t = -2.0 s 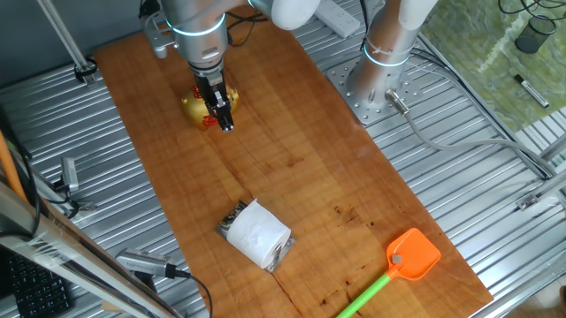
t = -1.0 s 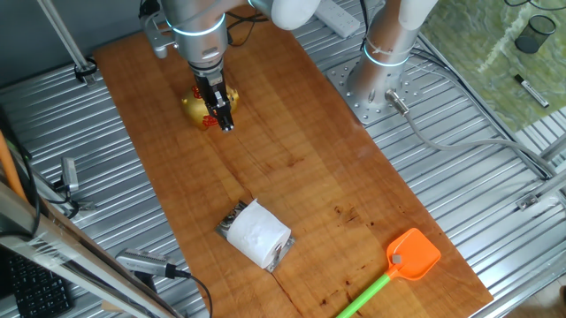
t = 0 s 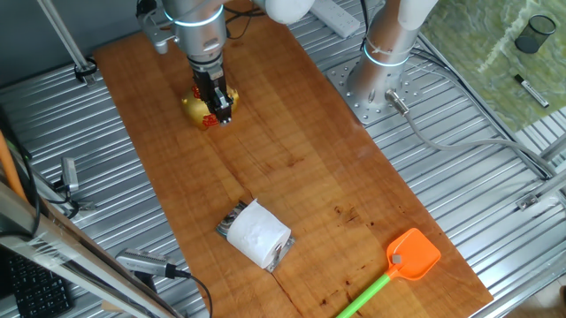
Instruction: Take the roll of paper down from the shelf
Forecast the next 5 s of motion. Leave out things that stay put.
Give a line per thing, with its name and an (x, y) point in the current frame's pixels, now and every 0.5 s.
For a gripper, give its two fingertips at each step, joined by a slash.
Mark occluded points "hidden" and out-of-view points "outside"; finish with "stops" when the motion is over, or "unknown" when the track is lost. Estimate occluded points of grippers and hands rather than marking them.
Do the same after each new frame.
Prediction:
gripper: (223, 124)/(214, 110) (219, 119)/(218, 117) (219, 117)/(219, 117) (219, 117)/(219, 117) (220, 117)/(220, 117) (219, 120)/(219, 120) (224, 140)/(224, 140) (231, 160)/(231, 160) (237, 178)/(237, 178) (238, 202)/(238, 202) (239, 212)/(239, 212)

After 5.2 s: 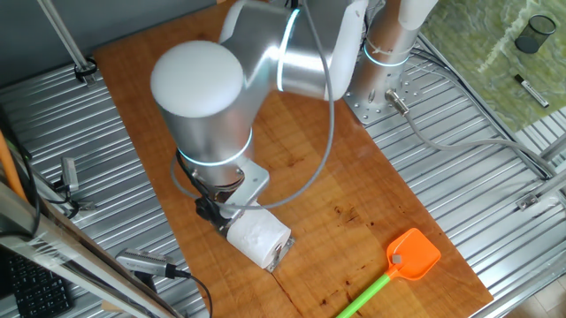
gripper: (239, 213)/(239, 213) (238, 212)/(238, 212) (238, 212)/(238, 212) (238, 211)/(238, 211) (239, 213)/(239, 213) (240, 213)/(240, 213) (241, 214)/(241, 214) (241, 214)/(241, 214) (247, 216)/(247, 216) (256, 207)/(256, 207) (259, 214)/(259, 214)

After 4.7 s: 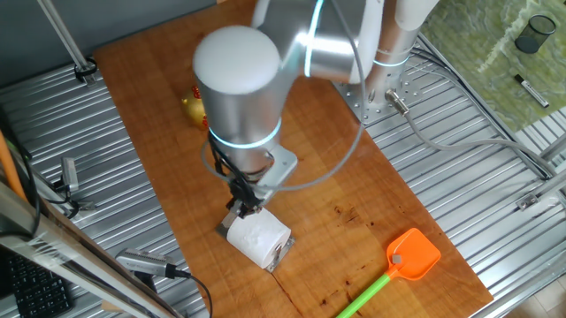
gripper: (257, 208)/(257, 208) (259, 218)/(259, 218) (258, 221)/(258, 221) (257, 224)/(257, 224) (257, 225)/(257, 225) (258, 226)/(258, 226) (258, 226)/(258, 227) (264, 219)/(253, 232) (271, 210)/(245, 241) stops

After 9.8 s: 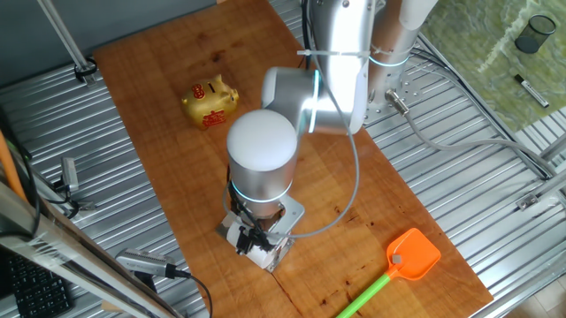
gripper: (275, 214)/(249, 245) (274, 217)/(250, 249) (274, 219)/(249, 251) (274, 221)/(249, 250) (273, 223)/(251, 247) (272, 222)/(250, 246) (271, 220)/(250, 245) (270, 219)/(248, 244) (269, 218)/(247, 243) (266, 217)/(245, 243) (264, 216)/(244, 242)

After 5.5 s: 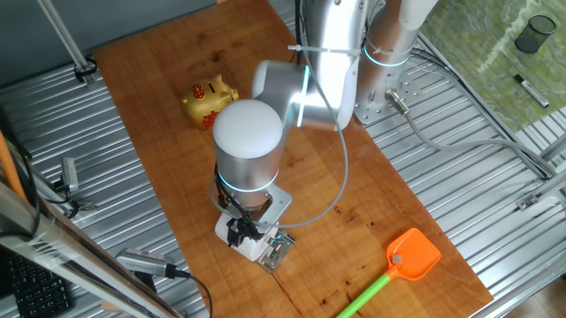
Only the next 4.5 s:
white toilet paper roll: (247, 226) (244, 224) (241, 222) (239, 219) stops
gripper: (260, 213)/(240, 239) (257, 212)/(237, 237) (254, 209)/(235, 235) (253, 207)/(233, 232) stops

